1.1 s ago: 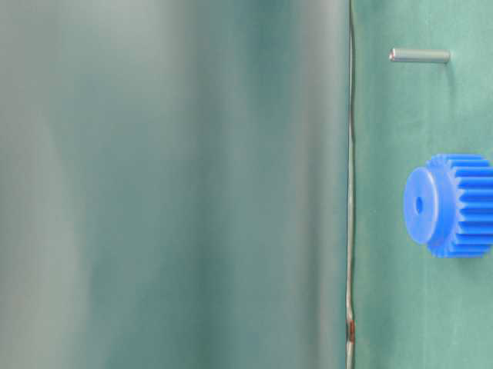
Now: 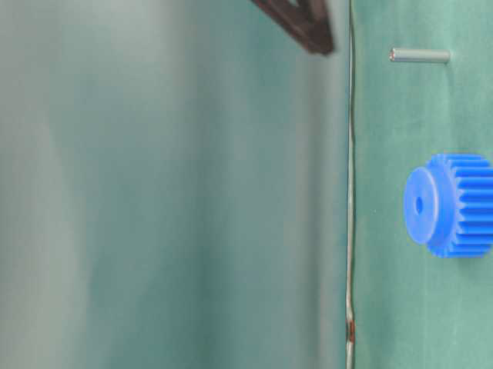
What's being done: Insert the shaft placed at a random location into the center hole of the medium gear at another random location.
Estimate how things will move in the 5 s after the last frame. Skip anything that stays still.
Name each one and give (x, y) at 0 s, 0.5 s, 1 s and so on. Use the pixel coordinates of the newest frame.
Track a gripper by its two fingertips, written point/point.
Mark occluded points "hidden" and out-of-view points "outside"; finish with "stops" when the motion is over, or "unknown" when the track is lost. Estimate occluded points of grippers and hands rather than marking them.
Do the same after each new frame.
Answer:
metal shaft: (420, 55) (420, 55) (419, 57) (392, 64) (343, 79) (347, 124) (362, 205) (385, 209) (389, 207) (392, 205) (404, 204)
black robot gripper: (328, 52)/(314, 50) (392, 63)/(371, 58) (404, 65)/(393, 62) (375, 71)/(367, 68) (325, 85)/(318, 82) (327, 130)/(320, 127) (340, 213)/(333, 210) (361, 217)/(354, 214) (366, 215)/(359, 212) (370, 214)/(363, 211) (381, 213)/(374, 210)

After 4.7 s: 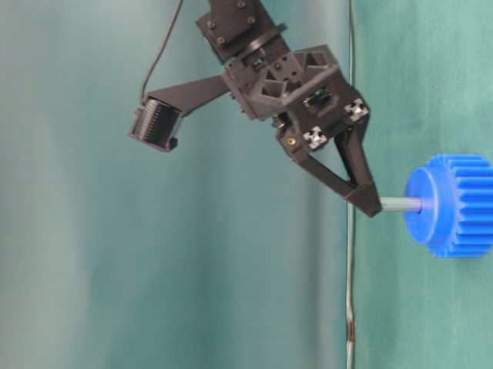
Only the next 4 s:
metal shaft: (398, 204) (409, 204) (423, 204) (438, 204) hidden (438, 204) stops
black robot gripper: (376, 212)/(369, 209) (387, 213)/(380, 210) (401, 214)/(394, 211) (416, 216)/(409, 213) (427, 222)/(405, 211) (402, 224)/(374, 210) (371, 197)/(345, 186) (345, 159)/(323, 152) (331, 139)/(311, 134)

